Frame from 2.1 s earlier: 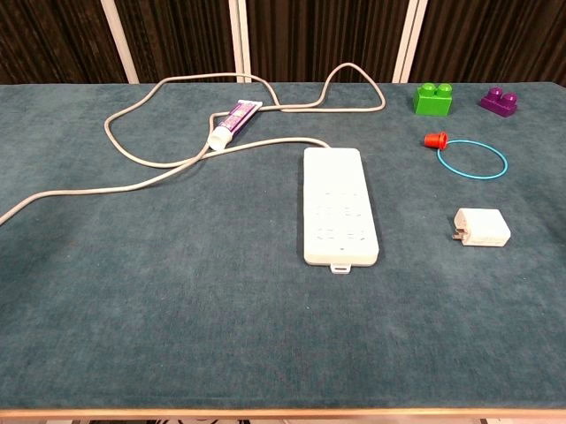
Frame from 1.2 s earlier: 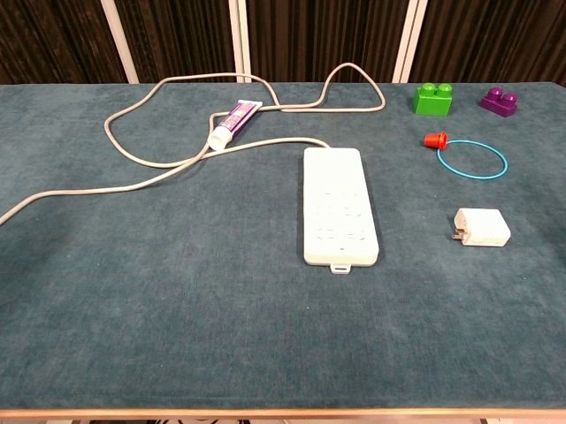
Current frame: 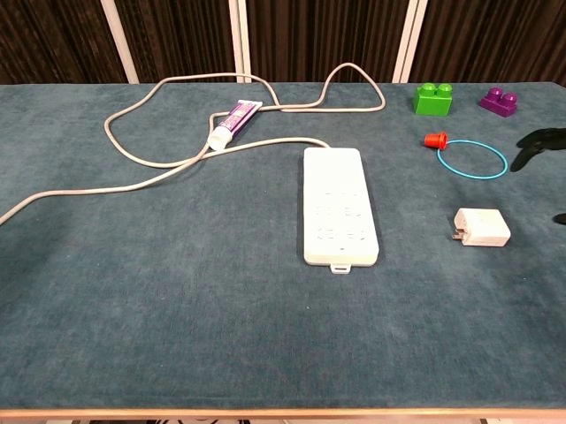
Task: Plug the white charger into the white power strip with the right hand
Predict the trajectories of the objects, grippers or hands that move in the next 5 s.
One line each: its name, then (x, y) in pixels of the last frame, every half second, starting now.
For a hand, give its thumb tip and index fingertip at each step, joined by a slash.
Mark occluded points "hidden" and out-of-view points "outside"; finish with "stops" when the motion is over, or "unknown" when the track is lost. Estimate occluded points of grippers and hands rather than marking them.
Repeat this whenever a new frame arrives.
white charger: (482, 227) (482, 227) (482, 227) (482, 223) (482, 214) (482, 216) (482, 216) (482, 216) (482, 216) (482, 216) (477, 214)
right robot hand: (555, 219)/(513, 170) (508, 235)/(477, 193) (513, 246)/(481, 204) (513, 251)/(481, 207) (505, 248)/(478, 202) (483, 231)/(468, 199) (489, 230)/(471, 199) (520, 229)/(497, 199) (564, 244)/(539, 204) (552, 265)/(521, 226) (537, 259)/(509, 223)

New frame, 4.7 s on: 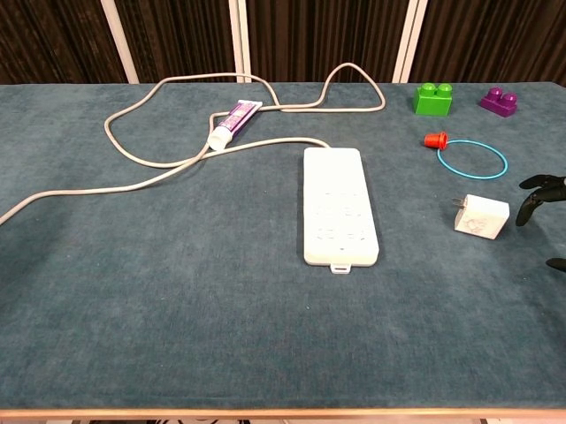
white charger: (482, 216) (474, 213) (461, 208) (449, 202) (449, 202) (449, 202) (450, 202) (450, 202) (449, 201) (445, 201) (437, 186)
right robot hand: (547, 262)/(518, 224) (530, 257)/(503, 223) (513, 247)/(488, 213) (506, 227)/(479, 173) (493, 217)/(474, 141) (448, 213)/(444, 164) (437, 200)/(440, 170) (443, 203)/(448, 178) (444, 204)/(450, 181) (438, 204)/(445, 181) (431, 189)/(438, 166)

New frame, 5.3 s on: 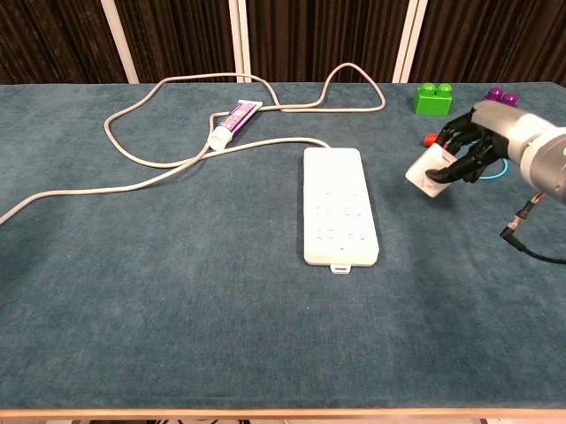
white charger: (432, 170) (400, 145) (377, 145) (373, 155) (372, 157) (367, 160) (362, 163) (361, 165) (362, 169) stops
right robot hand: (427, 173)/(434, 149) (397, 149)/(394, 126) (374, 149)/(368, 127) (369, 160)/(360, 139) (368, 163)/(357, 142) (363, 165)/(353, 144) (358, 167)/(348, 146) (356, 170)/(347, 149) (357, 174)/(348, 153) stops

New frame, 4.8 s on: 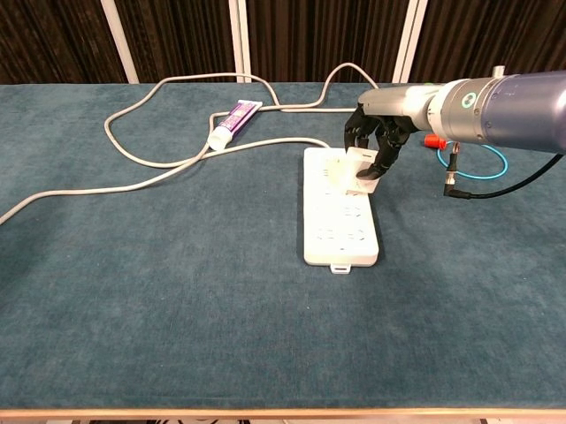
right robot hand: (357, 175)/(348, 155) (359, 176)/(349, 155) (355, 178)/(344, 156) (353, 181)/(342, 158) (351, 183)/(339, 159) (348, 184)/(337, 158) (352, 185)/(340, 163) (350, 188)/(338, 167) (348, 189)/(337, 167) (351, 191)/(339, 169) (354, 193)/(342, 172)

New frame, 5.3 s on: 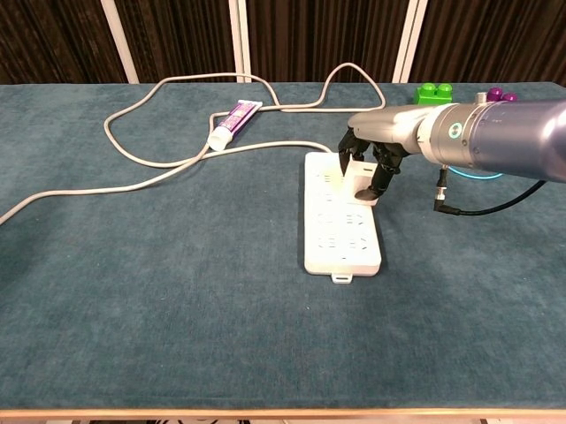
right robot hand: (356, 195)/(344, 174) (362, 203)/(342, 175) (370, 204)/(336, 152) (403, 191)/(359, 126) (441, 180)/(391, 118) (432, 208)/(386, 149) (422, 225)/(376, 170) (410, 225)/(366, 170) (403, 224)/(361, 170) (396, 223)/(354, 168) (402, 229)/(358, 172)

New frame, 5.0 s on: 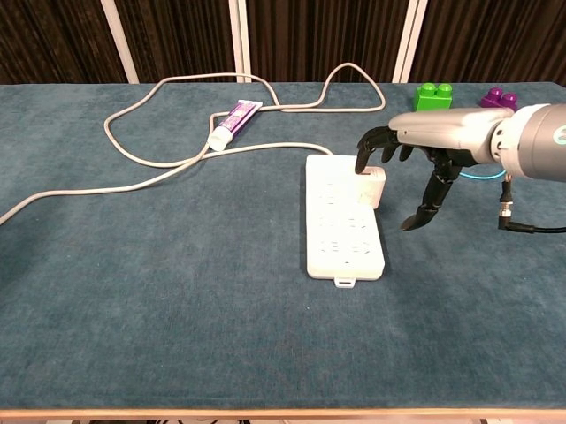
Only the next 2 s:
right robot hand: (402, 229)/(358, 172) (403, 228)/(360, 172) (438, 150)/(405, 74) (500, 105)/(473, 4) outside

